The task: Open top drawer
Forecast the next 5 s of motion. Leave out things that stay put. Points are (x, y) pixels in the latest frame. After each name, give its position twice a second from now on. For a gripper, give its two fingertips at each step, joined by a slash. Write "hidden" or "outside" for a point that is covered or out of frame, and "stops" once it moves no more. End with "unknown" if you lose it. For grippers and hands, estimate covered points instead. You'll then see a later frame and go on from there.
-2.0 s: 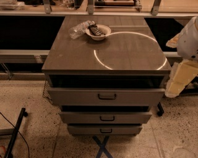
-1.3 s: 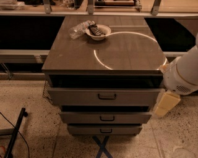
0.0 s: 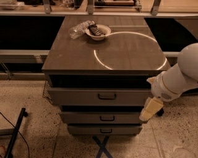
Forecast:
grey drawer with black handle: (106, 92) (106, 92) (106, 92) (106, 92) (106, 92) (106, 92) (106, 93) (107, 95) (107, 98) stops
robot gripper with yellow fingers: (147, 80)/(142, 119) (142, 83)/(136, 120) (140, 83)/(133, 117) (138, 83)/(131, 114) (138, 83)/(131, 114) (137, 84)/(131, 114) (136, 86)/(132, 110) (136, 90)/(132, 107) (135, 95)/(134, 109) (138, 94)/(137, 111) (140, 97)/(140, 114)

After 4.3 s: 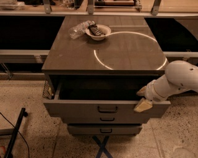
grey drawer with black handle: (107, 99) (107, 99) (107, 99) (107, 102) (107, 104) (107, 107) (107, 109) (107, 110) (108, 112) stops
robot gripper with yellow fingers: (137, 94)/(136, 110) (139, 96)/(139, 113) (141, 99)/(140, 115) (141, 103)/(141, 119) (143, 107)/(143, 124) (145, 112)/(146, 130) (147, 116)/(148, 135) (147, 118)/(149, 137) (146, 121)/(148, 138) (146, 122)/(148, 137) (148, 117)/(149, 130)

